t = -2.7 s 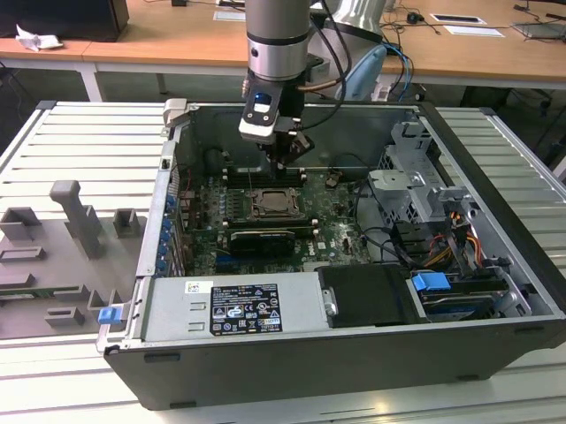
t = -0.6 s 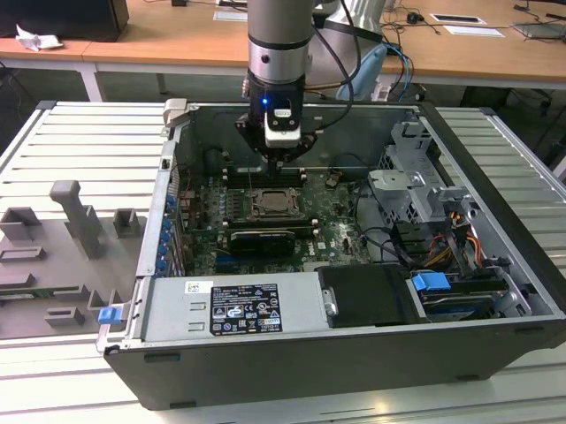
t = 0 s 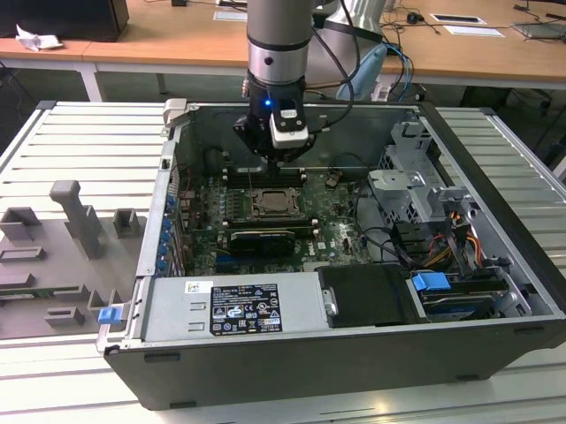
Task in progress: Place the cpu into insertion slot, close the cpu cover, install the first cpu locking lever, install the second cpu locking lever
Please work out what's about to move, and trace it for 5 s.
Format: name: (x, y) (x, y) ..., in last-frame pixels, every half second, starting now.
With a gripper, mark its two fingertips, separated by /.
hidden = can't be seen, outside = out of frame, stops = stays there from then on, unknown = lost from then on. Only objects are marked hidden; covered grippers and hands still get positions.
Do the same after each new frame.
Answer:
gripper: (273, 178)/(273, 178) (266, 178)/(266, 178) (265, 179)/(265, 179) (265, 179)/(264, 179) (260, 179)/(260, 179) (257, 179)/(257, 179) (254, 180)/(253, 180) (251, 180)/(250, 180) (246, 180)/(246, 180) (241, 180)/(240, 180) (239, 177)/(239, 177)

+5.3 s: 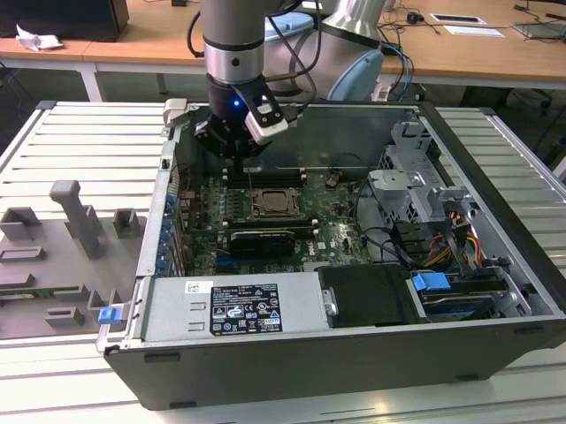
metal CPU locking lever: (250, 180) (250, 180) (250, 180) (250, 180) (251, 180) (251, 180) (251, 180) (253, 180) (256, 181) (260, 182) (264, 182)
gripper: (239, 177)/(238, 177) (239, 175)/(238, 175) (240, 175)/(239, 175) (241, 175)/(240, 175) (242, 175)/(241, 175) (242, 174)/(242, 174) (244, 174)/(244, 174) (246, 174)/(246, 174) (249, 174)/(248, 174) (252, 174)/(252, 174) (255, 174)/(255, 174)

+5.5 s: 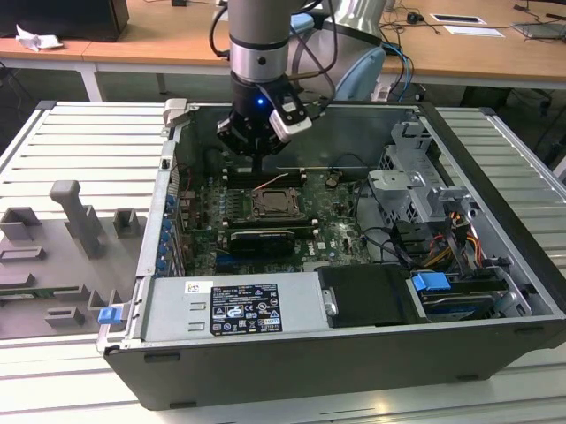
gripper: (257, 174)/(257, 174) (266, 176)/(265, 176) (266, 173)/(265, 173) (265, 176)/(265, 176) (266, 180)/(265, 180) (266, 180)/(265, 180) (268, 179)/(267, 179) (274, 180)/(273, 180) (278, 181)/(277, 181) (280, 184)/(280, 184) (281, 186)/(281, 186)

